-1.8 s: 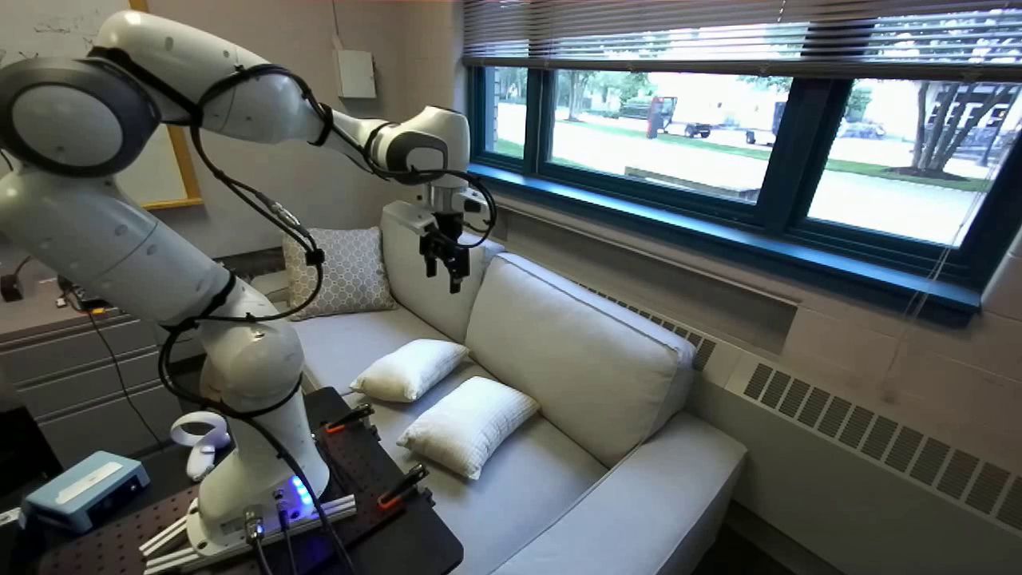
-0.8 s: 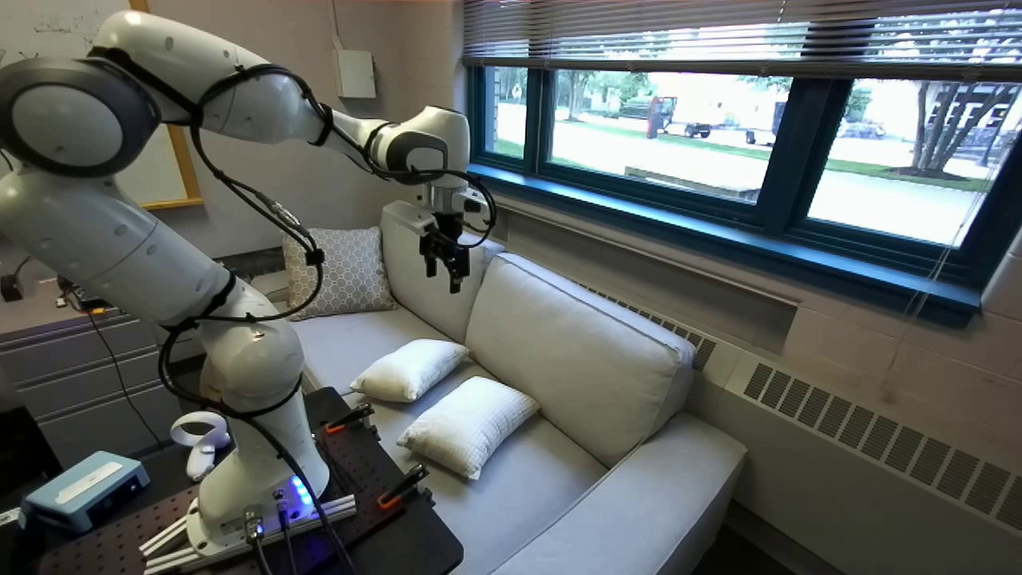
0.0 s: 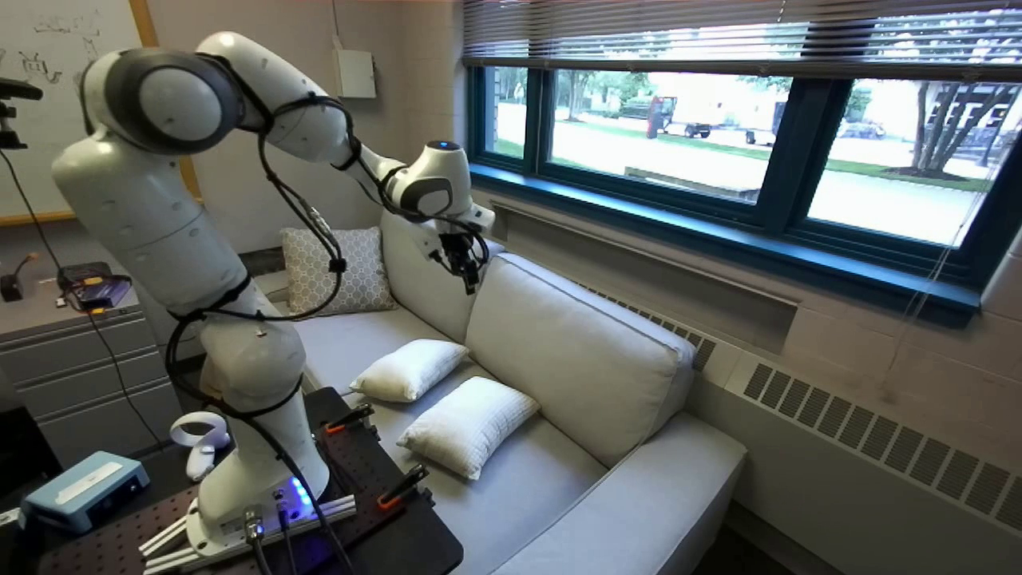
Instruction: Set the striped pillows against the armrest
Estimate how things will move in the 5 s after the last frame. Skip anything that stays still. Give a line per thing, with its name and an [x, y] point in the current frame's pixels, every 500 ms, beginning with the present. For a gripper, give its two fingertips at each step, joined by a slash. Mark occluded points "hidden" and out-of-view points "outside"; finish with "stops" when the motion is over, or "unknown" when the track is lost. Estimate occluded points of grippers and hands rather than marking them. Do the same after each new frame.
gripper: [471, 292]/[457, 274] [490, 321]/[483, 300] [499, 361]/[492, 339] [498, 370]/[491, 349] [506, 380]/[496, 359] [504, 410]/[491, 388] [486, 421]/[472, 399] [470, 423]/[456, 399] [473, 423]/[465, 408] [480, 420]/[479, 418] [493, 414]/[492, 412]

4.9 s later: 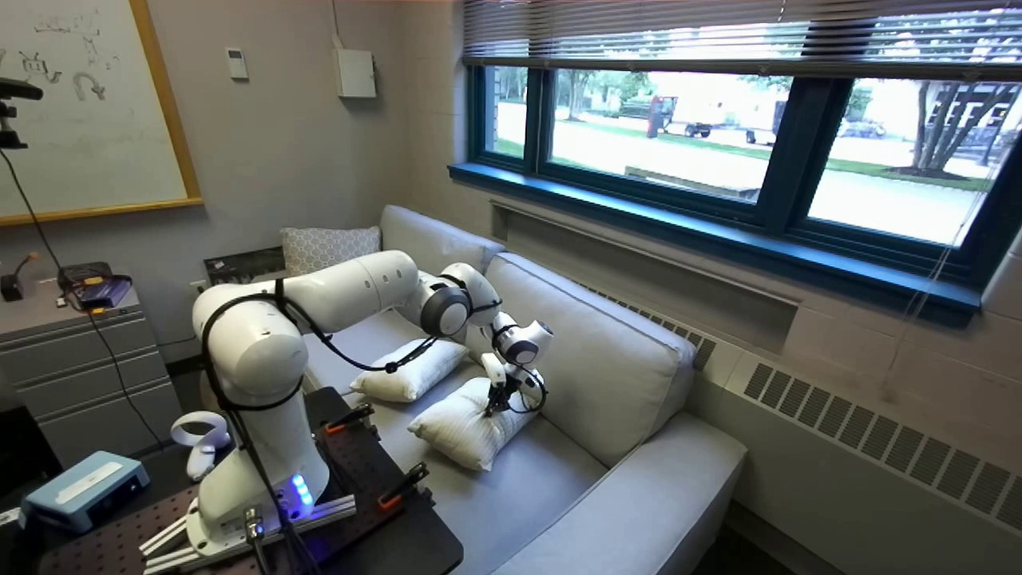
white striped pillow: [477, 420] [495, 417] [497, 417] [494, 428] [501, 446] stops
gripper: [487, 415]/[486, 414] [515, 407]/[515, 406] [520, 399]/[520, 398] [506, 399]/[507, 397] [491, 406]/[492, 404] [481, 394]/[484, 390] [493, 354]/[500, 336] [500, 346]/[506, 322] [492, 350]/[497, 327] [478, 365]/[479, 346] [483, 387]/[483, 371]

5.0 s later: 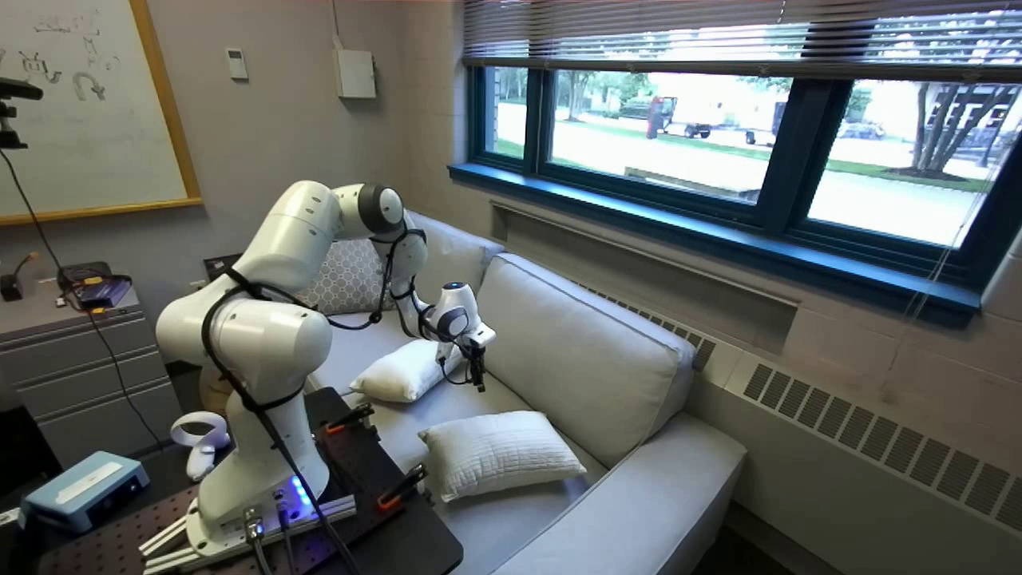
white striped pillow: [500, 452] [500, 452] [500, 452] [504, 453] [507, 454] [515, 451] [532, 438] [541, 457] [552, 450] [558, 407] [546, 379]
gripper: [483, 387]/[483, 371] [463, 402]/[462, 387] [460, 423]/[457, 412] [462, 432]/[459, 423] [471, 438]/[469, 434] [491, 422]/[490, 420] [521, 400]/[521, 397] [537, 431]/[538, 428] [563, 441]/[565, 438] [542, 357]/[544, 353] [531, 340]/[533, 336]

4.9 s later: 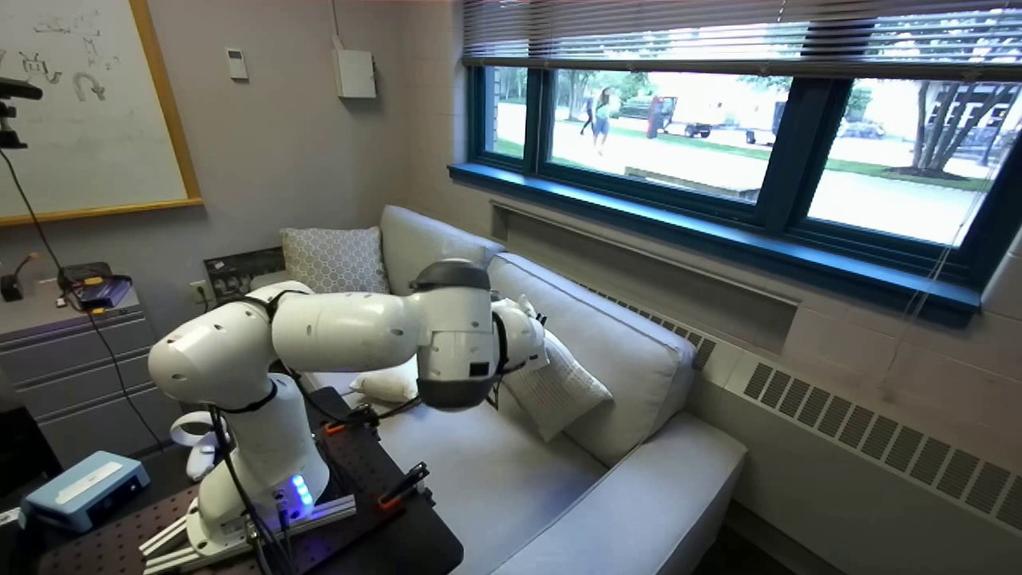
white striped pillow: [546, 377] [546, 393] [565, 438] [573, 470] [588, 475] [593, 447] [604, 414] [623, 378] [584, 374] [569, 373] [572, 371]
gripper: [533, 337]/[534, 334] [524, 361]/[525, 357] [565, 436]/[566, 432] [604, 485]/[605, 480] [625, 496]/[626, 491] [630, 435]/[632, 431] [616, 369]/[618, 365] [609, 324]/[610, 320] [572, 328]/[574, 325] [558, 314]/[559, 311] [564, 311]/[565, 308]

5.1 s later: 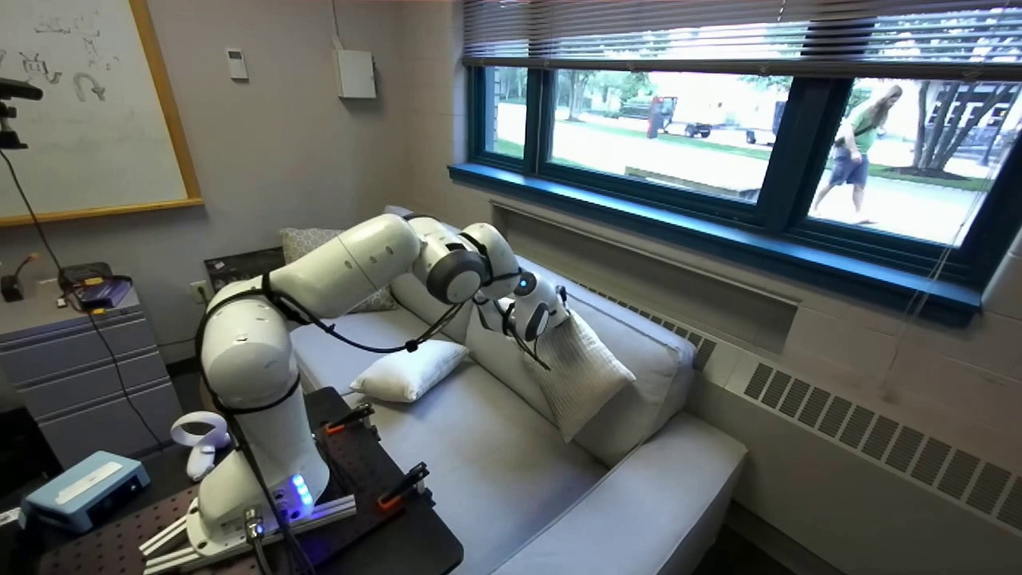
white striped pillow: [573, 371] [576, 399] [578, 426] [566, 450] [554, 474] [551, 482] stops
gripper: [563, 313]/[563, 309] [564, 339]/[566, 336] [555, 401]/[557, 397] [534, 464]/[536, 460] [557, 518]/[563, 502] [617, 559]/[637, 520] [648, 503]/[672, 466] [611, 409]/[635, 381] [575, 348]/[597, 326] [556, 337]/[577, 315] [562, 339]/[582, 316]

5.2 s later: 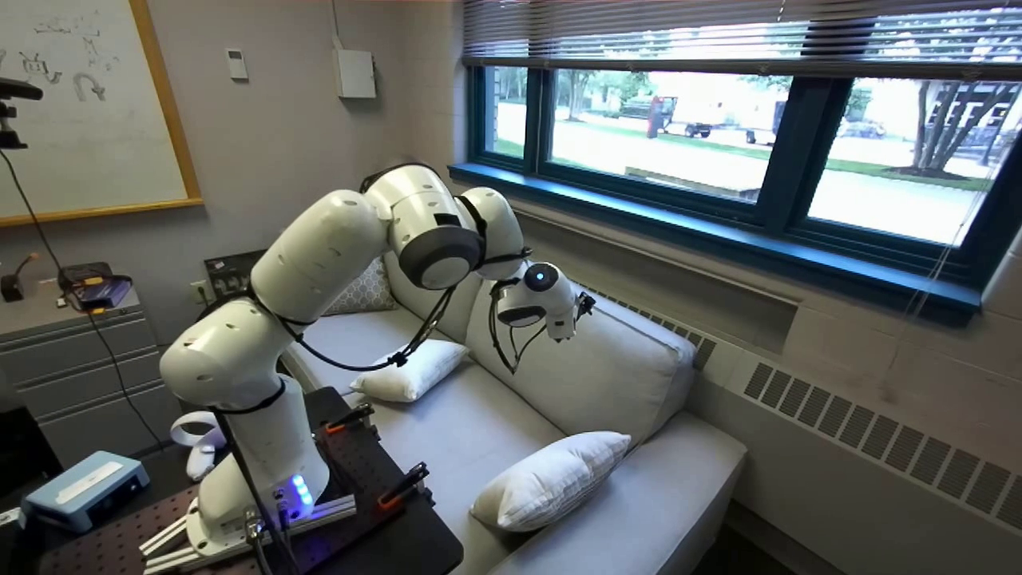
gripper: [567, 337]/[587, 314] [562, 324]/[585, 307] [527, 312]/[550, 301] [506, 319]/[530, 317] [492, 320]/[515, 322] [499, 326]/[523, 325] [477, 331]/[499, 334] [464, 345]/[484, 354] [448, 351]/[466, 365] [432, 365]/[448, 383] [428, 369]/[445, 386]

